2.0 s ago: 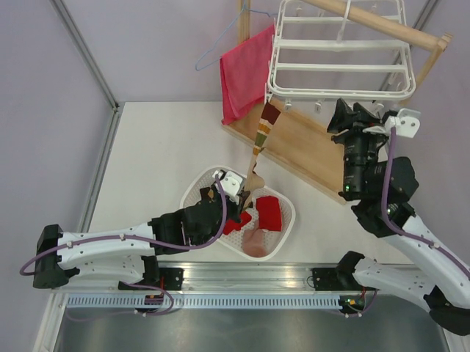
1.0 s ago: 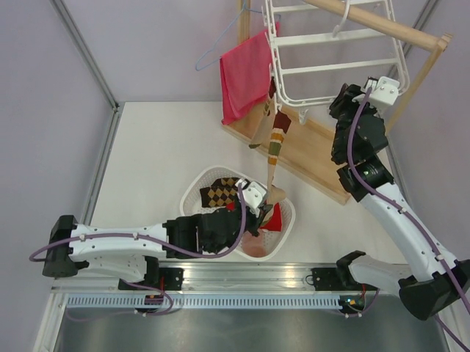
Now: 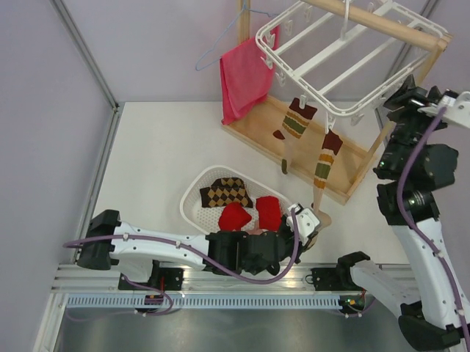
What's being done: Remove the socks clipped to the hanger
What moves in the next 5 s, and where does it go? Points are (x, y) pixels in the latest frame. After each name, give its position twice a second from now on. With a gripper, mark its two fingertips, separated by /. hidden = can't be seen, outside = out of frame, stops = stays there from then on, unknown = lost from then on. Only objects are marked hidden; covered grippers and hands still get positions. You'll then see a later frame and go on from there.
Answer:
striped beige sock: (323, 178) (321, 177) (325, 180) (330, 183) (332, 183) (333, 184) (332, 217) (323, 251) (295, 230) (259, 212) (233, 207)
striped beige sock: (294, 131) (293, 127) (297, 128) (306, 130) (303, 129) (295, 130) (300, 131) (308, 133) (301, 135) stops
robot's left gripper: (317, 232)/(317, 232) (323, 234)/(323, 234) (328, 237)/(328, 237) (332, 242)/(332, 242) (333, 243)/(333, 243) (333, 244)/(333, 244) (335, 245)/(335, 245) (334, 247)/(334, 247) (291, 201)/(291, 201) (249, 186)/(249, 186) (232, 194)/(232, 194)
robot's right gripper: (413, 74)/(436, 84) (344, 101)/(366, 98) (331, 124)/(350, 118) (317, 130)/(335, 127) (318, 127)/(336, 124) (319, 117)/(338, 115) (331, 112)/(339, 111) (336, 109)/(341, 109) (325, 125)/(348, 123) (320, 150)/(342, 149) (319, 160)/(342, 162)

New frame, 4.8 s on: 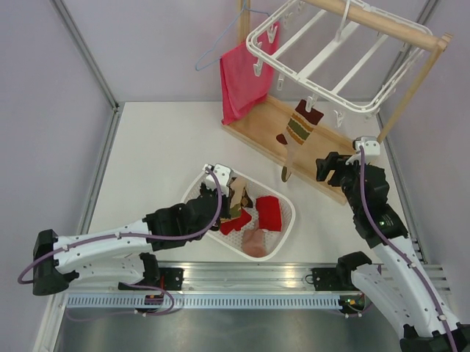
striped beige sock: (236, 199) (228, 221) stops
striped beige sock: (299, 133) (304, 130) (296, 130) (297, 128) (294, 129) (290, 130) (284, 139) (290, 149) (301, 160) stops
robot's left gripper: (233, 191)/(233, 191) (218, 201)/(243, 209) (218, 191)/(243, 196) (259, 165)/(284, 171) (279, 167)/(301, 174) (292, 161)/(292, 161) (290, 180)/(290, 180) (284, 197)/(284, 197) (291, 219)/(291, 219) stops
robot's right gripper: (318, 159)/(341, 160) (321, 163)/(344, 165) (321, 163)/(345, 167) (321, 164)/(345, 168) (327, 160)/(350, 164) (326, 160)/(350, 164) (319, 159)/(342, 160) (315, 151)/(334, 141) (305, 134)/(323, 126) (314, 115)/(335, 110) (316, 110)/(339, 110)

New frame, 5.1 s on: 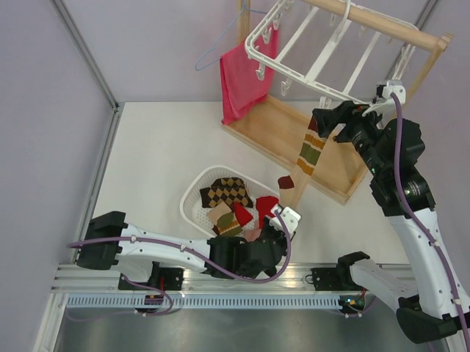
striped beige sock: (304, 163) (311, 166) (303, 208) (291, 233) (279, 222) (233, 187) (224, 205) (219, 210) stops
robot's left gripper: (293, 222)/(293, 222) (296, 227)/(296, 227) (296, 229)/(296, 229) (295, 231)/(295, 231) (274, 207)/(274, 207) (236, 172)/(236, 172) (219, 198)/(219, 198) (210, 210)/(220, 213) (208, 208)/(232, 214) (165, 162)/(187, 153) (128, 167)/(150, 153)
robot's right gripper: (317, 109)/(340, 109) (320, 100)/(344, 101) (331, 97)/(338, 97) (328, 95)/(344, 97) (323, 120)/(347, 120) (312, 156)/(335, 158) (309, 165)/(330, 168) (309, 163)/(330, 166) (308, 164)/(330, 167) stops

